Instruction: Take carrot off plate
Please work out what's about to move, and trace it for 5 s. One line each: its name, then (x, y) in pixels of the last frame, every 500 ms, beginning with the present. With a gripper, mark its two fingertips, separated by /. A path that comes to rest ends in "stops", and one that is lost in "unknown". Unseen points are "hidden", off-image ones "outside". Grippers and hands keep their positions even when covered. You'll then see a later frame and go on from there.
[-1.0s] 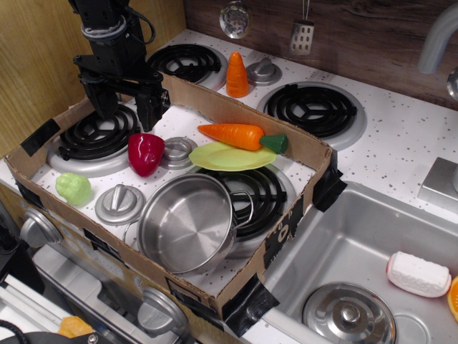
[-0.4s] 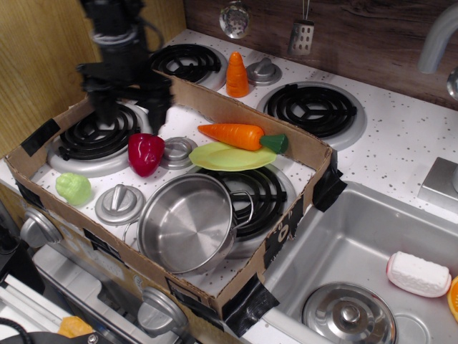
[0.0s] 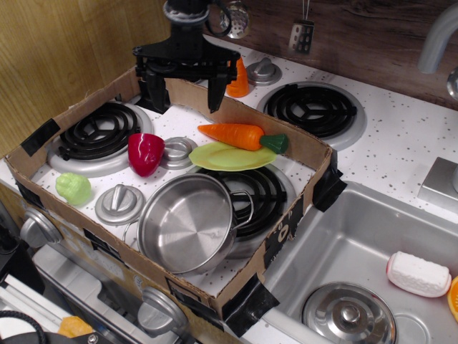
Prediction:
orange toy carrot with green stem: (243, 137) (243, 137) (243, 137) (243, 137) (243, 137) (243, 137) (242, 136) (232, 138) (236, 139) (233, 128) (222, 71)
black robot gripper: (160, 110)/(214, 110) (182, 119)/(219, 100) (191, 128)/(217, 99) (205, 131)/(227, 101) (212, 136)/(233, 105) (215, 145)/(235, 113) (218, 153)/(237, 120) (219, 154)/(240, 129) (228, 150)/(242, 133) (225, 137)/(240, 121) (216, 82)/(232, 67)

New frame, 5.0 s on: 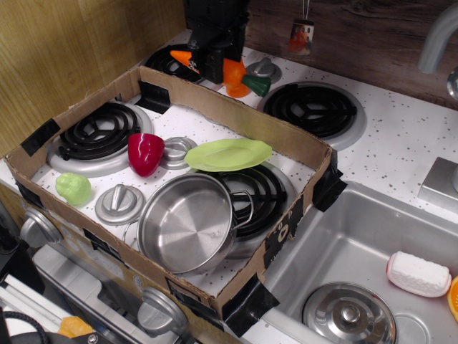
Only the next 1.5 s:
orange toy carrot with green stem: (222, 71) (163, 86) (113, 105) (99, 107)
black robot gripper: (216, 82)/(232, 67) (163, 98)/(174, 81) (118, 118)/(129, 102) (106, 123)/(117, 105)

